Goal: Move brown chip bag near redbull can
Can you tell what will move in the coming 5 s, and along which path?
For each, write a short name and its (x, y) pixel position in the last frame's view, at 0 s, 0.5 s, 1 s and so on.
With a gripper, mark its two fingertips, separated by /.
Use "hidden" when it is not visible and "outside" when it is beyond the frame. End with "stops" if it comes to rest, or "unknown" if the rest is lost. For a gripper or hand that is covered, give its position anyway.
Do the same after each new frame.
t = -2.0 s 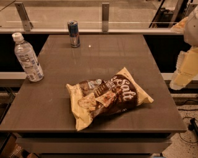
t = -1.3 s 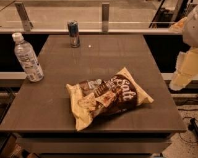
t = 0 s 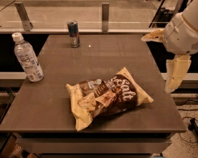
robot gripper with yellow fingers: (142, 39)/(168, 92) (137, 43)/(166, 94) (135, 45)/(164, 95) (129, 51)/(158, 100) (121, 59)/(149, 107) (110, 65)/(138, 111) (100, 72)/(127, 116) (103, 80)/(122, 112) (108, 86)/(119, 107) (108, 85)/(119, 104) (108, 83)/(118, 101)

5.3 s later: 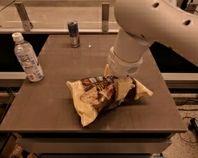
brown chip bag: (106, 93) (108, 81) (110, 70) (110, 62) (110, 54) (110, 48) (110, 44) (110, 43) (110, 42) (108, 41) (105, 42)
robot gripper with yellow fingers: (108, 82)/(118, 99) (111, 70)/(119, 87) (112, 60)/(120, 77) (113, 51)/(121, 68) (112, 44)/(120, 60) (112, 38)/(119, 53) (112, 35)/(119, 50) (111, 34)/(118, 47) (110, 33)/(116, 46) (109, 33)/(115, 45) (106, 33)/(112, 44)

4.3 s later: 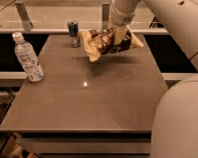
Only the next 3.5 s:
brown chip bag: (109, 41) (106, 41) (103, 42) (101, 43) (99, 44) (98, 43) (98, 42) (97, 41)
robot gripper with yellow fingers: (110, 33)/(115, 45) (107, 33)/(113, 45) (104, 34)/(110, 44) (102, 34)/(108, 44) (101, 35)/(107, 45) (98, 30)/(108, 49) (96, 25)/(110, 52) (94, 22)/(111, 54)

